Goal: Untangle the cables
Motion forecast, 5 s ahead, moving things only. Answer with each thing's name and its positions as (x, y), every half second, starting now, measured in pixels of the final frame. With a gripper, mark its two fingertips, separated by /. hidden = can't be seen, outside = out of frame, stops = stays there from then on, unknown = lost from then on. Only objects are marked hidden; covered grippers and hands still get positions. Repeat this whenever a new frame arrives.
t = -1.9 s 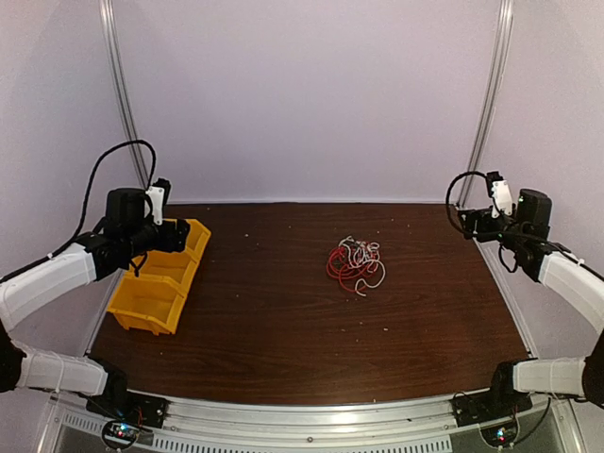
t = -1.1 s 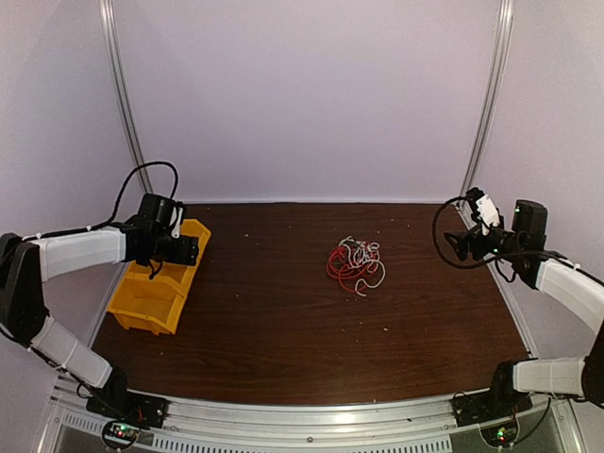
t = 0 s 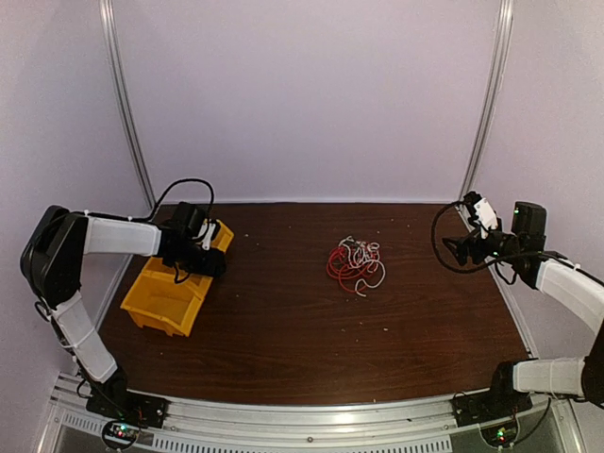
yellow three-compartment bin: (177, 277) (218, 284) (228, 286) stops
thin red cable: (350, 264) (350, 264) (350, 264) (350, 264) (350, 264) (350, 265) (348, 276) (344, 301) (351, 309) stops
thick red cable: (346, 267) (346, 267) (346, 267) (346, 267) (346, 267) (346, 267) (344, 278) (342, 304) (350, 313) stops
white cable: (362, 262) (362, 262) (362, 262) (362, 262) (362, 262) (362, 263) (357, 277) (350, 309) (354, 319) stops
thin dark green cable: (355, 257) (355, 257) (355, 257) (355, 257) (355, 257) (355, 257) (354, 270) (355, 298) (362, 303) stops
robot's left gripper: (210, 267)/(226, 270) (250, 286)/(259, 292) (259, 293)/(264, 298) (254, 280)/(263, 292) (255, 223)/(269, 233) (238, 217)/(256, 228) (237, 216)/(255, 227) (238, 217)/(256, 229) (262, 239)/(275, 253) (323, 314)/(333, 328) (335, 310)/(345, 320)
robot's right gripper: (444, 240)/(469, 220) (444, 240)/(469, 220) (444, 239)/(469, 219) (444, 239)/(469, 219) (424, 233)/(439, 216) (372, 235)/(387, 217) (360, 272)/(366, 261) (365, 345)/(362, 327) (389, 318)/(389, 296) (398, 284)/(404, 269) (403, 290)/(407, 279)

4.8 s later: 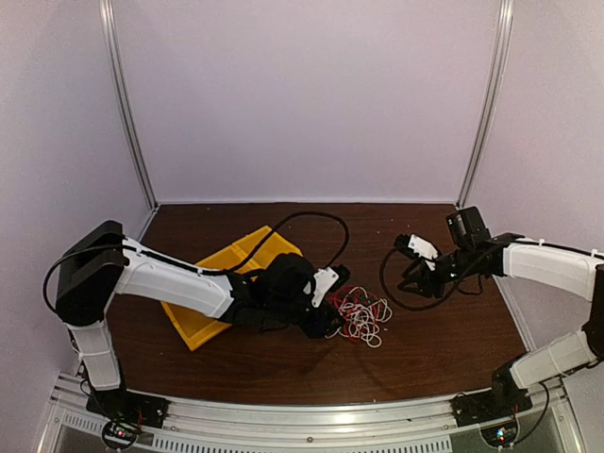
thin red cable: (352, 310) (352, 310) (352, 310) (352, 310) (352, 310) (351, 308) (342, 306) (334, 301) (326, 284) (298, 226) (272, 199)
thick red cable: (354, 313) (354, 313) (354, 313) (354, 313) (354, 313) (354, 313) (340, 316) (329, 318) (325, 320) (324, 321) (321, 324)
white cable: (357, 318) (357, 318) (357, 318) (357, 318) (357, 318) (357, 318) (348, 318) (341, 319) (338, 319) (334, 316) (331, 315)
thin dark green cable: (363, 302) (363, 302) (363, 302) (363, 302) (363, 302) (363, 302) (354, 305) (347, 309) (342, 311) (338, 309) (334, 309)
robot's left gripper: (334, 312)/(345, 323) (341, 296)/(349, 302) (328, 296)/(343, 301) (333, 307)/(343, 310) (340, 305)/(343, 306) (342, 294)/(342, 294) (341, 275)/(341, 275) (341, 261)/(341, 261) (328, 220)/(328, 220) (271, 129)/(271, 129) (215, 75)/(215, 75)
robot's right gripper: (400, 287)/(404, 277) (403, 290)/(406, 279) (405, 288)/(409, 275) (404, 290)/(409, 276) (400, 292)/(405, 275) (385, 267)/(389, 248) (375, 284)/(377, 261) (347, 292)/(348, 268) (337, 295)/(337, 291) (344, 288)/(345, 287) (350, 287)/(350, 286)

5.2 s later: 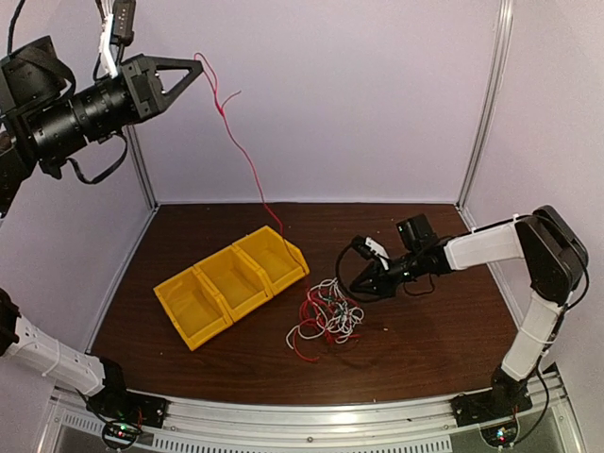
thin red cable: (264, 198) (257, 219) (253, 213) (235, 179) (233, 153) (240, 148) (274, 233) (300, 303) (314, 349) stops
thick red cable: (320, 326) (312, 336) (314, 337) (324, 332) (355, 316) (378, 302) (385, 309) (385, 315) stops
white cable: (330, 314) (315, 322) (318, 322) (336, 318) (370, 303) (393, 290) (397, 300) (396, 306) stops
thin dark green cable: (332, 309) (317, 318) (320, 318) (335, 313) (366, 298) (388, 286) (387, 296) (384, 301) stops
robot's left gripper: (199, 65)/(199, 65) (213, 107)/(213, 107) (203, 90)/(203, 90) (156, 32)/(156, 32) (100, 23)/(100, 23) (104, 41)/(104, 41) (179, 120)/(179, 120) (240, 215)/(240, 215) (261, 294)/(277, 308) (302, 279)/(317, 290) (338, 279)/(346, 287)
robot's right gripper: (352, 288)/(352, 286) (324, 287)/(323, 259) (289, 329)/(286, 295) (308, 321)/(308, 307) (350, 290)/(353, 276) (380, 283)/(384, 267) (395, 304)/(394, 270) (388, 304)/(385, 269) (377, 283)/(381, 257) (380, 287)/(384, 263) (382, 292)/(386, 271)

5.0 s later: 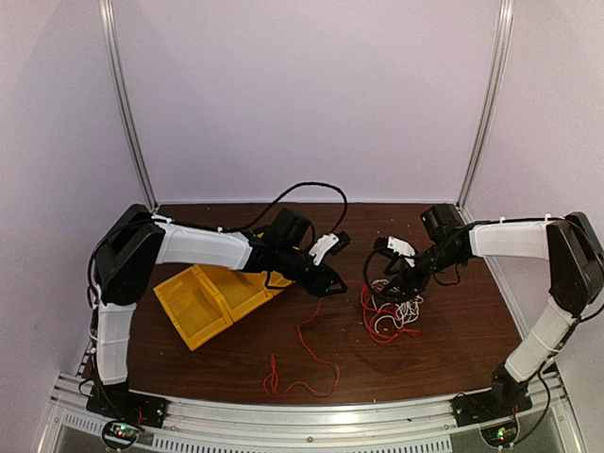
thin red cable: (313, 349) (314, 349) (315, 348) (316, 347) (316, 347) (316, 347) (316, 316) (313, 317) (310, 319) (315, 320) (315, 312)
thick red cable: (385, 316) (386, 316) (390, 317) (392, 316) (392, 316) (392, 316) (374, 308) (351, 304) (333, 300) (339, 301) (343, 296)
white cable: (396, 307) (398, 306) (401, 305) (403, 304) (403, 304) (403, 304) (377, 289) (347, 288) (322, 287) stops
thin dark green cable: (383, 302) (383, 302) (385, 301) (387, 300) (387, 300) (387, 300) (367, 279) (341, 276) (319, 275) (324, 276) (328, 270)
robot's left gripper: (338, 282)/(346, 290) (344, 289)/(345, 291) (334, 261)/(334, 261) (320, 256)/(332, 264) (338, 284)/(345, 289) (345, 287)/(345, 287) (328, 226)/(328, 226) (308, 202)/(308, 202) (325, 235)/(325, 235) (336, 234)/(336, 234) (329, 213)/(329, 213)
robot's right gripper: (382, 294)/(386, 273) (383, 298)/(387, 279) (388, 291)/(388, 288) (389, 285)/(390, 282) (390, 287)/(391, 284) (390, 288)/(391, 284) (388, 288)/(388, 284) (394, 289)/(395, 285) (378, 256)/(380, 229) (343, 276)/(347, 244) (339, 257)/(339, 256)

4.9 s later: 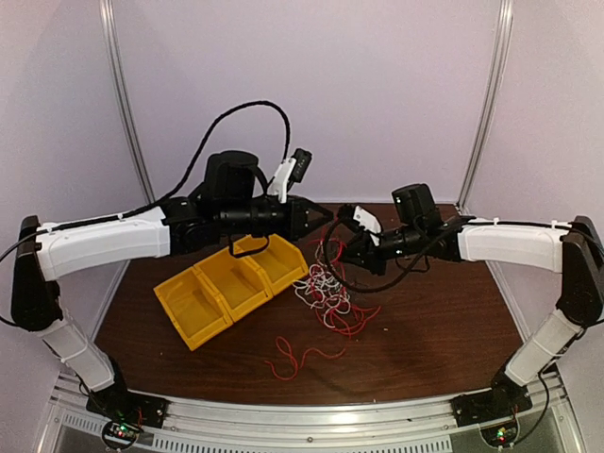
thin red cable: (315, 315) (311, 287) (304, 284) (296, 281) (269, 248) (268, 282) (263, 286) (262, 289) (265, 291) (267, 293) (272, 295)
thick red cable: (342, 297) (356, 287) (366, 290) (376, 293) (376, 302) (376, 302) (379, 300) (388, 297) (402, 293) (416, 289) (422, 286)
white cable: (324, 291) (326, 279) (337, 282) (347, 286) (356, 297) (357, 297) (358, 297) (371, 293) (392, 288) (414, 282) (422, 280)
thin dark green cable: (327, 272) (338, 254) (347, 254) (356, 254) (373, 280) (374, 281) (376, 281) (383, 279) (396, 274) (408, 270) (412, 268)
robot's left gripper: (332, 216)/(332, 216) (299, 192)/(299, 192) (286, 215)/(286, 215) (272, 202)/(272, 202) (248, 134)/(248, 134) (258, 200)/(258, 200) (242, 214)/(242, 214) (232, 209)/(232, 209) (239, 213)/(239, 213) (246, 216)/(246, 216) (263, 224)/(263, 225)
robot's right gripper: (337, 258)/(338, 255) (376, 249)/(376, 249) (419, 251)/(419, 251) (438, 266)/(438, 266) (440, 275)/(446, 268) (408, 276)/(415, 253) (330, 303)/(334, 271) (333, 313)/(335, 297) (379, 280)/(379, 280) (409, 281)/(416, 268) (372, 256)/(380, 222)

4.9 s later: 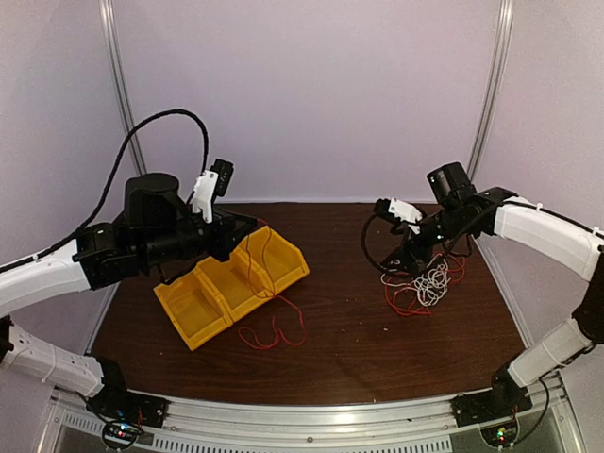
thin red cable: (270, 294) (279, 296) (279, 293) (278, 291) (277, 291) (276, 288) (276, 287) (289, 298) (310, 313) (320, 321) (322, 323)
robot's left gripper: (255, 222)/(255, 222) (273, 219)/(273, 219) (274, 208)/(274, 208) (270, 206)/(270, 206) (264, 211)/(264, 211) (259, 200)/(259, 200) (260, 200)/(260, 200) (250, 229)/(268, 233) (234, 315)/(250, 318) (249, 333)/(263, 334) (264, 325)/(264, 325)
robot's right gripper: (383, 265)/(392, 233) (339, 261)/(342, 235) (300, 284)/(301, 263) (288, 279)/(288, 274) (310, 269)/(311, 250) (295, 281)/(297, 263) (283, 270)/(283, 269) (360, 252)/(360, 252) (394, 282)/(394, 282) stops

